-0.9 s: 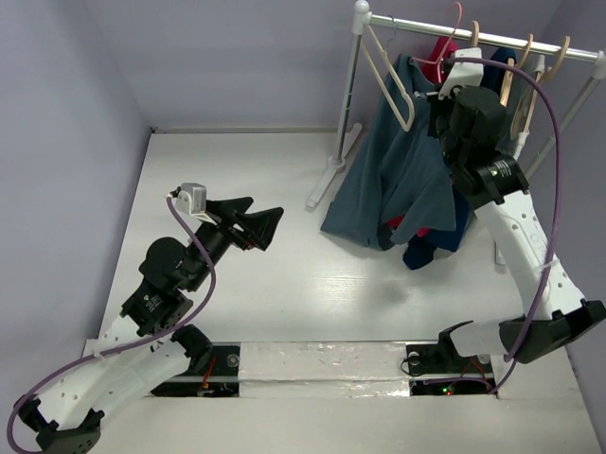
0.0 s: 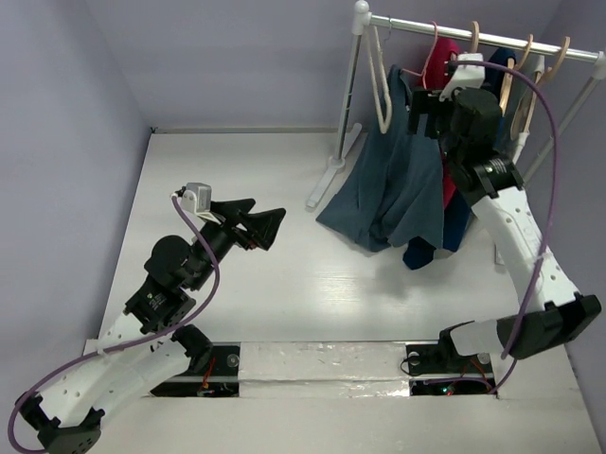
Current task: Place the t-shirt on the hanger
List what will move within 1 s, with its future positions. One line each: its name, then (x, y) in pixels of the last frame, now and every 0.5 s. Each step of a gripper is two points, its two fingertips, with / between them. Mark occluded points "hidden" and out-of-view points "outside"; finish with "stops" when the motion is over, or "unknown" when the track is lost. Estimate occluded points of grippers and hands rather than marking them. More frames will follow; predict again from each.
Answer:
robot's left gripper: (256, 199)/(284, 208) (250, 191)/(279, 195) (231, 198)/(260, 197)
robot's right gripper: (419, 105)/(460, 104) (456, 166)/(494, 169) (484, 285)/(513, 264)

